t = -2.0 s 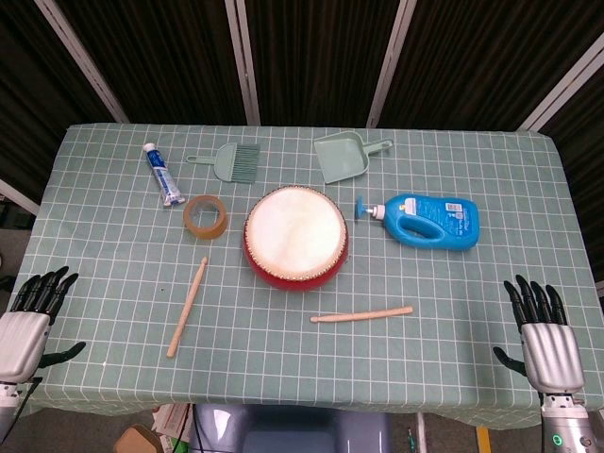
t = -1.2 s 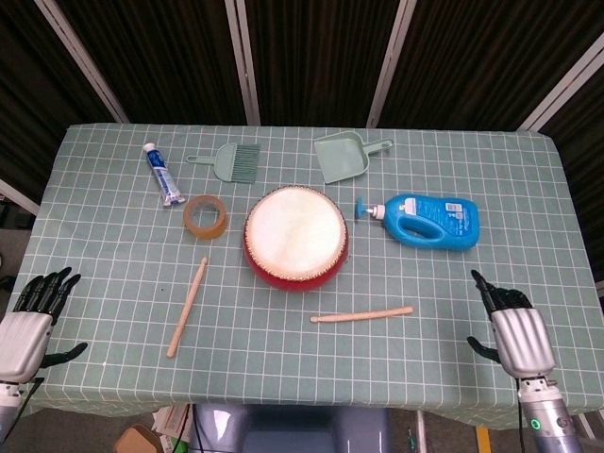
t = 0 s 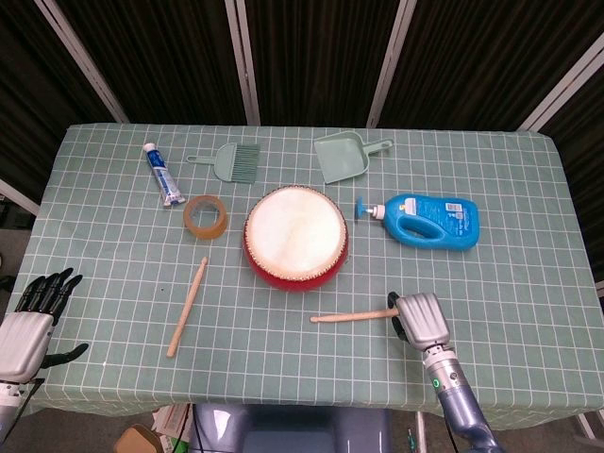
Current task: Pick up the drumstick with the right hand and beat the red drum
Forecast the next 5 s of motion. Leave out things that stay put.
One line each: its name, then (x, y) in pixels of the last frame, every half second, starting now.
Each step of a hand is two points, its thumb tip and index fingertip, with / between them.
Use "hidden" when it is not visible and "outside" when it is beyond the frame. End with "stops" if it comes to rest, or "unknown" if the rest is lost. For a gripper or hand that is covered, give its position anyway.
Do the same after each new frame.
wooden drumstick: (362, 315) (362, 315) (362, 315) (362, 316) (362, 317) (365, 311) (375, 291) (390, 251) (381, 230) (365, 248) (358, 265)
right hand: (394, 318)/(391, 304) (392, 319)/(388, 306) (387, 319)/(381, 298) (389, 320)/(386, 305) (389, 321)/(387, 309) (393, 317)/(391, 307) (405, 299)/(404, 288) (419, 266)/(421, 256) (409, 247)/(412, 236) (393, 257)/(394, 246) (389, 258)/(387, 246)

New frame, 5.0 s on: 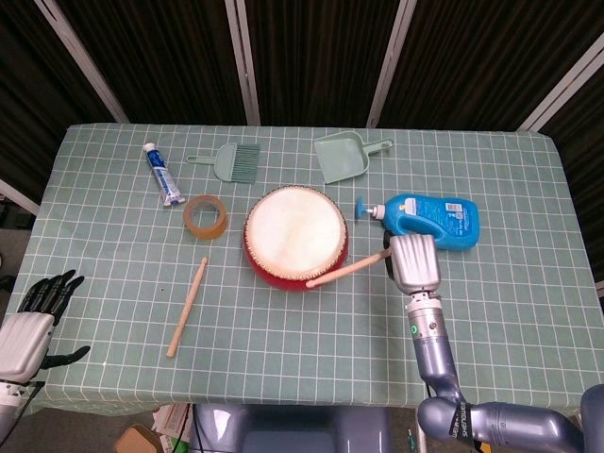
wooden drumstick: (358, 265) (377, 215) (378, 196) (348, 218) (356, 267) (365, 262) (394, 293) (401, 318) (397, 325) (397, 338) (397, 342)
right hand: (389, 258)/(387, 246) (405, 228)/(408, 217) (399, 217)/(404, 207) (376, 229)/(378, 218) (382, 265)/(379, 253) (398, 262)/(396, 251) (426, 298)/(425, 288) (431, 326)/(430, 315) (425, 333)/(425, 322) (431, 335)/(427, 305) (447, 323)/(443, 275)

